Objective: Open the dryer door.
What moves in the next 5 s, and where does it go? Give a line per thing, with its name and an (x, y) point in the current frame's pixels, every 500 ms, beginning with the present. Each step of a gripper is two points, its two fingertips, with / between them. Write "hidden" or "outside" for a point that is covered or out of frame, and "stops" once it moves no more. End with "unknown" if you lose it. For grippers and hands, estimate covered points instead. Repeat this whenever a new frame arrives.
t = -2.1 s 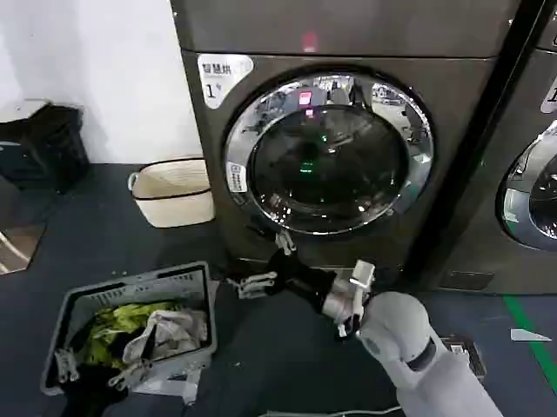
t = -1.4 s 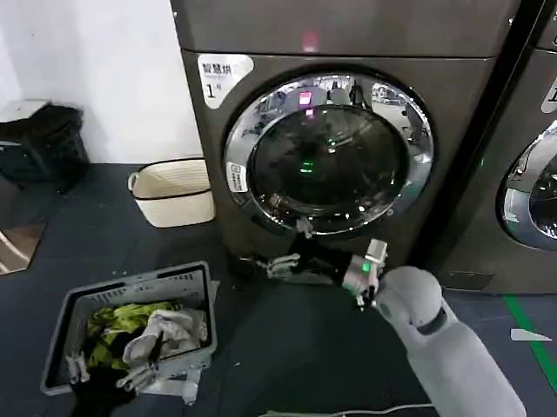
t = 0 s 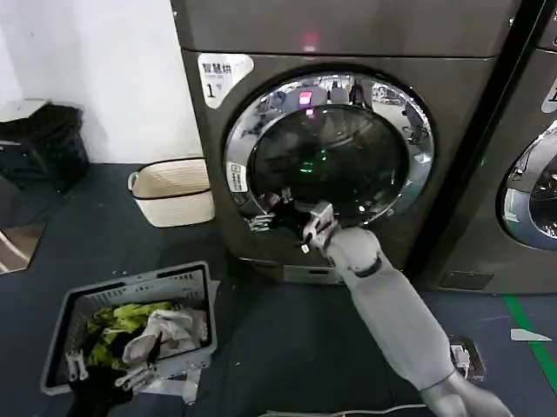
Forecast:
round chrome-rimmed dryer door: (327, 154) (327, 154) (327, 154) (326, 157) (319, 163) (315, 174) (319, 183) (325, 192) (339, 197) (341, 199) (359, 211)
left gripper: (94, 333)/(161, 332) (97, 329)/(163, 330) (100, 329)/(166, 330) (101, 326)/(167, 327) (96, 310)/(155, 318) (74, 281)/(133, 291) (68, 265)/(121, 275) (85, 222)/(133, 235) (140, 201)/(178, 219) (179, 190)/(208, 211) (218, 202)/(246, 227)
right gripper: (237, 213)/(267, 185) (231, 210)/(259, 183) (225, 207)/(252, 180) (217, 212)/(245, 183) (211, 232)/(238, 192) (218, 257)/(239, 208) (247, 281)/(242, 221) (271, 304)/(255, 240) (271, 317)/(267, 249) (289, 319)/(285, 252) (343, 311)/(340, 249)

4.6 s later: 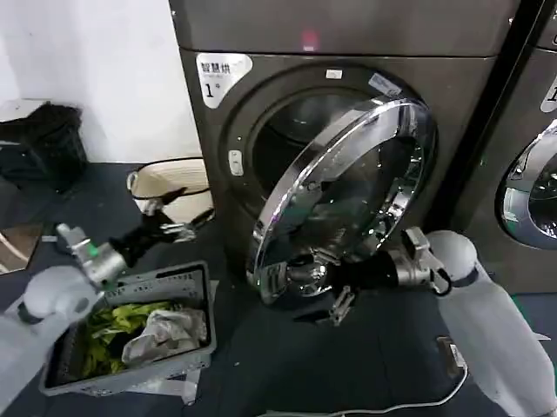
round chrome-rimmed dryer door: (342, 200) (363, 213) (384, 227) (409, 241) (453, 254) (472, 258) (484, 260) (503, 260) (523, 251) (529, 237) (528, 230)
left gripper: (186, 188)/(214, 209) (226, 205)/(255, 232) (265, 222)/(295, 255) (305, 239)/(334, 277) (347, 251)/(368, 300) (387, 249)/(411, 295) (410, 250)/(437, 295) (435, 256)/(462, 303) (468, 248)/(500, 292) (492, 231)/(529, 273) (465, 223)/(501, 260)
right gripper: (292, 320)/(289, 252) (356, 309)/(353, 249) (420, 299)/(418, 245) (471, 290)/(469, 242) outside outside outside outside outside outside outside

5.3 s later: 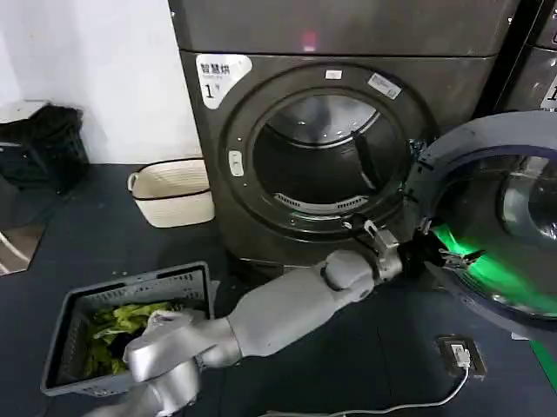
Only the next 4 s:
left gripper: (449, 219)/(485, 252) (459, 222)/(493, 257) (452, 225)/(485, 265) (370, 219)/(388, 263) (280, 229)/(291, 275) (212, 249)/(218, 299) (163, 269)/(160, 326) (138, 280)/(130, 338) (129, 284)/(121, 344)

